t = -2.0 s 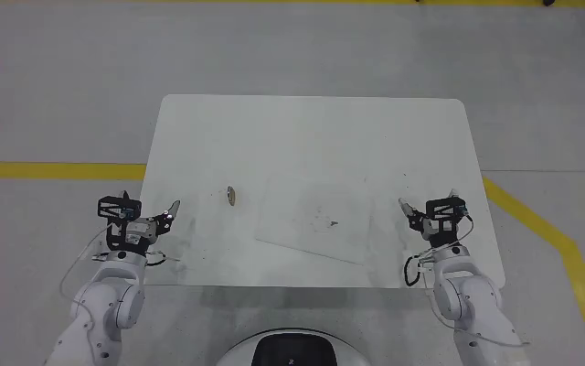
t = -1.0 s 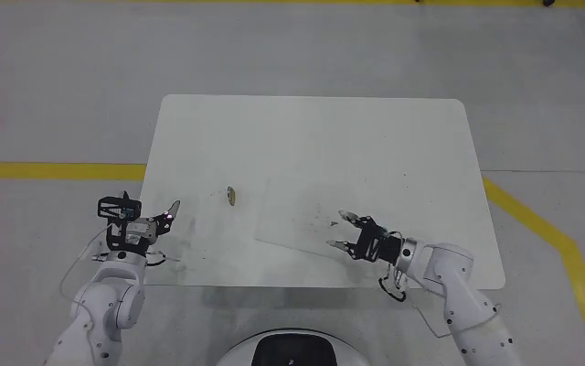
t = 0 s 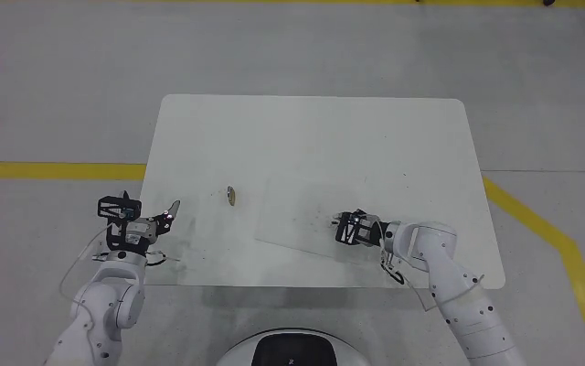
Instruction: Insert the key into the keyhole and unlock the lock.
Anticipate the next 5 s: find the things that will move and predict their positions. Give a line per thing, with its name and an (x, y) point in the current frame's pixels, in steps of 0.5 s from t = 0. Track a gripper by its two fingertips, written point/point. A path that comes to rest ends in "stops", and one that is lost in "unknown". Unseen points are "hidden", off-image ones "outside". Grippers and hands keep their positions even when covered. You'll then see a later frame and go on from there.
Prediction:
small metal key: (334, 223) (339, 216) (361, 210) (359, 193) (349, 173) (316, 190) (293, 210) (290, 214) (288, 218) (285, 222) (282, 222)
robot's left gripper: (121, 194)/(182, 203) (121, 194)/(182, 203) (121, 194)/(182, 203) (121, 194)/(182, 203) (118, 191)/(179, 202) (194, 187)/(225, 232) (252, 204)/(270, 249) (274, 216)/(283, 241) (285, 230)/(286, 231) (282, 224)/(283, 225) (278, 224)/(278, 224)
robot's right gripper: (331, 226)/(335, 215) (337, 217)/(337, 217) (359, 211)/(360, 210) (360, 201)/(360, 201) (351, 174)/(351, 173) (319, 191)/(319, 190) (296, 211)/(296, 210) (289, 223)/(289, 222) (287, 221)/(287, 221) (288, 226)/(287, 225) (293, 232)/(290, 209)

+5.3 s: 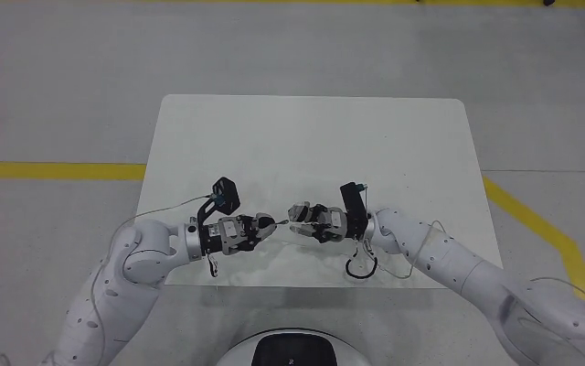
small metal key: (281, 222) (282, 224) (285, 219) (293, 208) (304, 196) (313, 187) (313, 187) (313, 187) (313, 187) (314, 184) (322, 172)
brass padlock: hidden hidden (231, 196) (231, 196) (231, 196) (231, 196) (231, 195) (233, 189) (233, 187) (236, 189) (256, 185)
robot's left gripper: (277, 227)/(277, 227) (279, 227)/(279, 228) (275, 219)/(280, 232) (195, 187)/(221, 225) (188, 184)/(226, 211) (217, 186)/(237, 198) (229, 193)/(230, 193) (227, 189)/(227, 189) (218, 181)/(218, 181) (226, 183)/(226, 183) (245, 182)/(244, 181)
robot's right gripper: (291, 230)/(289, 211) (286, 227)/(285, 219) (284, 224)/(284, 223) (316, 188)/(316, 188) (316, 188)/(316, 188) (316, 188)/(316, 188) (316, 188)/(316, 188) (316, 188)/(316, 188) (316, 188)/(316, 188) (316, 188)/(316, 188) (310, 184)/(310, 184)

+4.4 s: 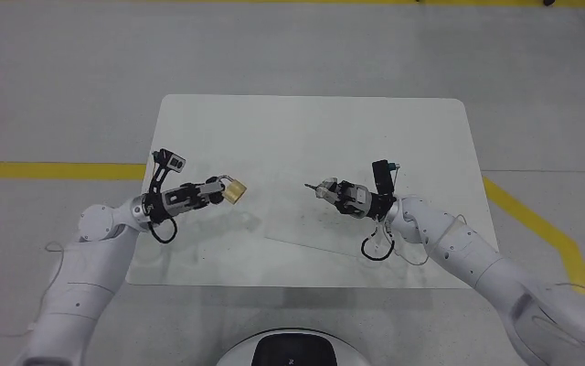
small metal key: (313, 187) (321, 175) (328, 163) (336, 151) (339, 148) (339, 145) (335, 147) (335, 146) (361, 124) (353, 142) (345, 156)
brass padlock: (232, 189) (252, 186) (271, 182) (291, 178) (297, 171) (314, 167) (320, 164) (314, 158) (303, 141) (313, 150) (319, 156)
robot's left gripper: (224, 186)/(224, 185) (236, 184)/(235, 183) (277, 170)/(277, 170) (284, 175)/(283, 175) (284, 175)/(283, 175) (310, 165)/(310, 165) (316, 160)/(316, 159) (311, 148)/(311, 148) (300, 136)/(300, 136) (309, 146)/(308, 146) (315, 157)/(315, 156)
robot's right gripper: (316, 188)/(316, 188) (313, 186)/(313, 186) (340, 154)/(340, 154) (340, 154)/(340, 153) (340, 154)/(341, 153) (346, 145)/(346, 144) (336, 153)/(336, 152) (341, 145)/(341, 145) (365, 129)/(365, 129) (354, 130)/(354, 129) (344, 165)/(344, 164)

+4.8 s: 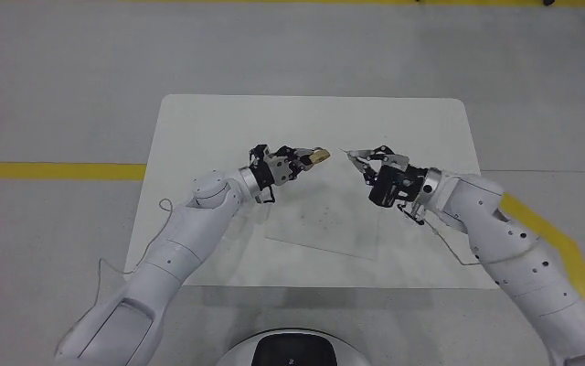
small metal key: (347, 152) (341, 161) (335, 170) (333, 167) (331, 167) (329, 166) (327, 166) (328, 167) (329, 167) (328, 164) (328, 161)
robot's left gripper: (313, 152)/(313, 152) (317, 157)/(316, 157) (316, 154)/(316, 154) (315, 155)/(315, 154) (315, 155)/(315, 155) (314, 154)/(314, 153) (313, 156)/(313, 155) (316, 158)/(316, 158) (316, 158)/(316, 157) (311, 154)/(311, 153) (300, 137)/(300, 137)
robot's right gripper: (346, 153)/(346, 153) (344, 170)/(344, 169) (338, 173)/(338, 172) (334, 170)/(334, 169) (333, 169)/(333, 168) (328, 170)/(328, 169) (329, 169)/(329, 169) (329, 170)/(329, 169) (329, 168)/(329, 163) (332, 182)/(347, 131) (329, 184)/(357, 129)

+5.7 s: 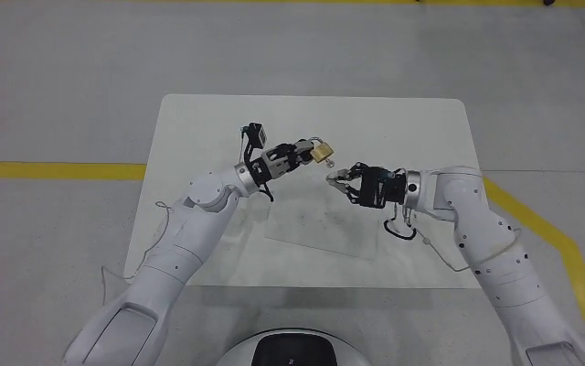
robot's left gripper: (312, 144)/(312, 144) (317, 155)/(317, 155) (307, 144)/(307, 144) (306, 141)/(306, 141) (300, 139)/(300, 139) (305, 145)/(305, 145) stops
robot's right gripper: (325, 180)/(325, 180) (320, 183)/(320, 183) (324, 186)/(328, 165) (329, 175)/(342, 139) (317, 174)/(327, 147) (322, 166)/(331, 147) (323, 159)/(324, 157) (325, 158)/(325, 158) (327, 162)/(327, 161) (329, 163)/(329, 162) (331, 158)/(332, 157)

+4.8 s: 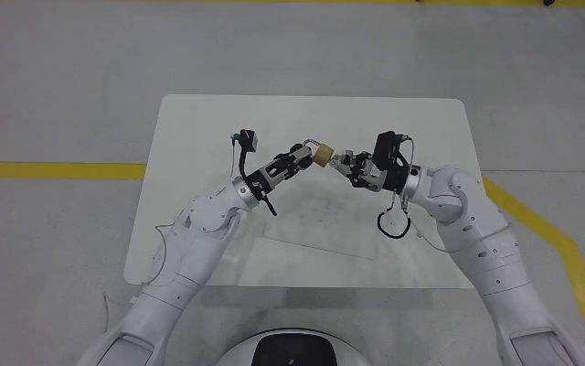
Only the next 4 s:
small metal key: (332, 161) (327, 163) (327, 165) (326, 175) (320, 191) (307, 214) (309, 213) stops
brass padlock: (321, 153) (316, 153) (315, 154) (314, 161) (309, 175) (301, 199) stops
robot's left gripper: (310, 150)/(310, 149) (303, 146)/(303, 146) (304, 147)/(304, 147) (306, 154)/(306, 154) (304, 159)/(304, 159) (298, 189)/(298, 189) (285, 191)/(307, 182) (224, 152)/(244, 149) (175, 158)/(212, 148)
robot's right gripper: (329, 162)/(330, 161) (328, 165)/(338, 143) (334, 167)/(362, 117) (330, 162)/(360, 117) (336, 161)/(365, 118) (336, 161)/(366, 118) (336, 161)/(366, 118) (336, 161)/(366, 118) (366, 141)/(402, 107)

